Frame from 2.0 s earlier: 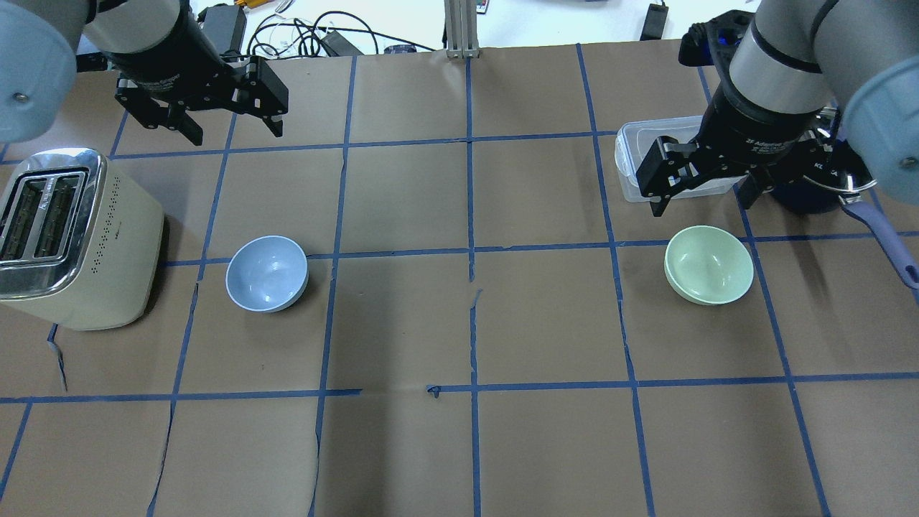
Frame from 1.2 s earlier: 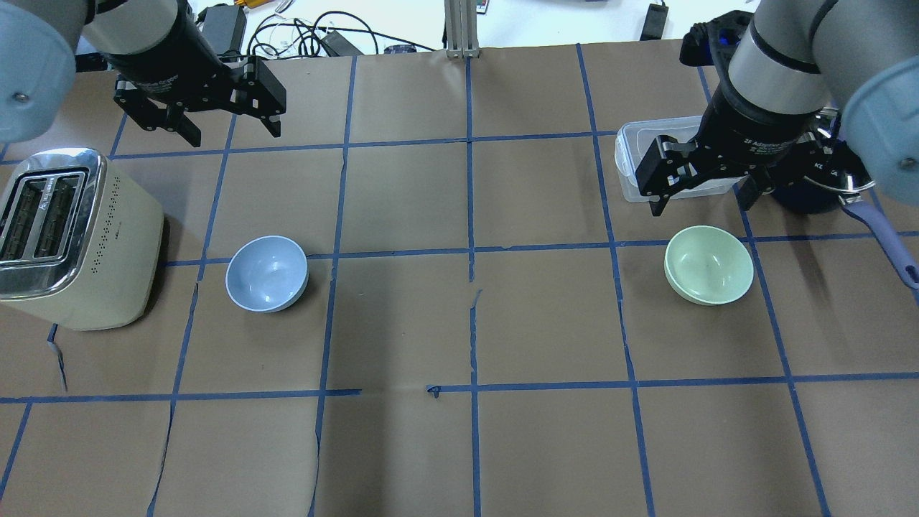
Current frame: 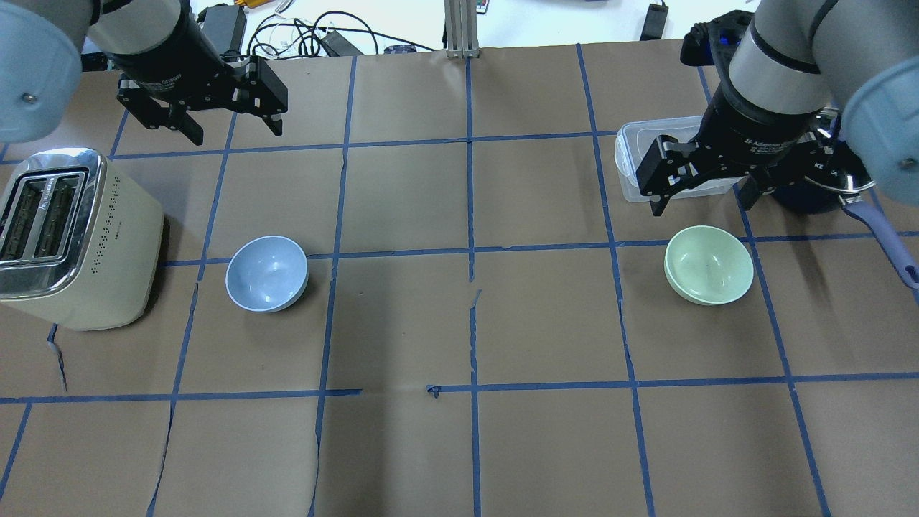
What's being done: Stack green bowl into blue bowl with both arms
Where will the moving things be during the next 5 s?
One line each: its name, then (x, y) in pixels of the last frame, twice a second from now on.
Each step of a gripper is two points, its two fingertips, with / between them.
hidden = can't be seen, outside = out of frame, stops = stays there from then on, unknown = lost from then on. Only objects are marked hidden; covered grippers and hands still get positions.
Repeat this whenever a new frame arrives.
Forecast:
blue bowl: (267, 274) (267, 274) (267, 274) (267, 274) (267, 274) (267, 274) (280, 265) (325, 243) (411, 221) (460, 225) (467, 233)
green bowl: (708, 266) (708, 266) (708, 266) (708, 266) (708, 266) (708, 266) (708, 266) (708, 266) (717, 253) (724, 232) (729, 213)
robot's left gripper: (201, 141)/(275, 132) (203, 140)/(276, 132) (205, 175)/(273, 169) (177, 231)/(236, 225) (193, 271)/(243, 266) (218, 288)/(248, 288) (242, 278)/(244, 278) (293, 246)/(295, 246) (384, 218)/(386, 217) (424, 231)/(426, 230) (432, 240)/(435, 239)
robot's right gripper: (657, 208)/(737, 204) (658, 208)/(738, 204) (658, 209)/(738, 204) (658, 206)/(738, 202) (661, 204)/(733, 201) (656, 203)/(716, 200) (638, 226)/(691, 222) (642, 250)/(694, 248) (662, 258)/(688, 257) (679, 238)/(683, 238) (685, 214)/(688, 214)

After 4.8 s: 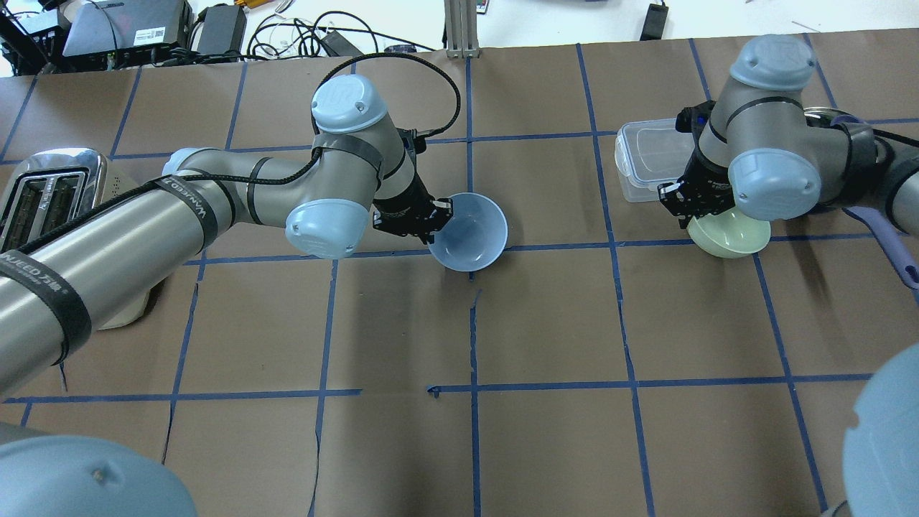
green bowl: (728, 220) (730, 205) (695, 179) (623, 184) (550, 189) (491, 209) (472, 223) (467, 231) stops
robot's left gripper: (430, 237)/(433, 237) (426, 231)/(436, 229) (339, 158)/(392, 153) (239, 125)/(308, 126) (190, 128)/(262, 122) (212, 141)/(285, 134) (216, 144)/(289, 138) (218, 145)/(290, 139) (218, 145)/(290, 139) (218, 134)/(290, 128) (220, 134)/(291, 127)
robot's right gripper: (683, 223)/(687, 223) (683, 200)/(686, 200) (637, 180)/(640, 180) (548, 182)/(551, 182) (478, 194)/(481, 194) (445, 211)/(448, 212) (435, 224)/(438, 224) (420, 217)/(453, 220) (438, 159)/(493, 166) (497, 121)/(559, 130) (571, 144)/(640, 147)

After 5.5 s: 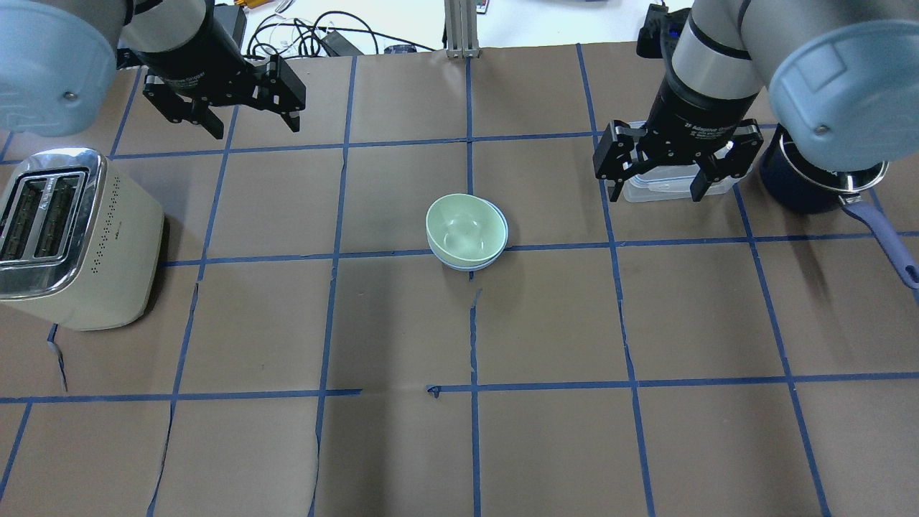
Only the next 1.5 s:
robot's right gripper: (614, 193)/(689, 193) (625, 204)/(701, 201) (632, 205)/(709, 201) (640, 206)/(717, 204)

